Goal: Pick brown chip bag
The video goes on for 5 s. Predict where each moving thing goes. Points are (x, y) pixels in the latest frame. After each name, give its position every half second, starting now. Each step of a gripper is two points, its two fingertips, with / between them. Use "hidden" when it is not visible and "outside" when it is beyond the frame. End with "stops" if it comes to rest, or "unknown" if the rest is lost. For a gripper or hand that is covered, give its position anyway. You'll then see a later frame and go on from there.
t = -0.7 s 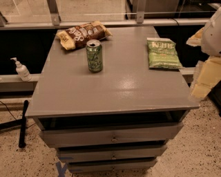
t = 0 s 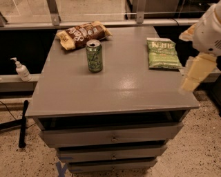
robot gripper: (182, 92)/(179, 37) (156, 72)/(154, 25) (134, 59)/(136, 15) (121, 52)/(126, 10) (118, 53)/(125, 9) (107, 49)/(117, 8) (100, 46)/(113, 11) (95, 43)/(109, 15) (93, 42)/(107, 17) (93, 42)/(106, 19) (93, 41)/(104, 22)

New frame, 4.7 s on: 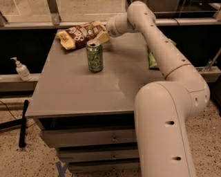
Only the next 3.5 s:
brown chip bag: (84, 35) (82, 34) (81, 34) (82, 33) (86, 30) (91, 25) (97, 17) (99, 12)
robot gripper: (94, 42)/(106, 20) (93, 40)/(103, 23) (93, 37)/(99, 25) (93, 33)/(98, 25) (96, 24)/(100, 17) (100, 12)/(103, 7) outside outside

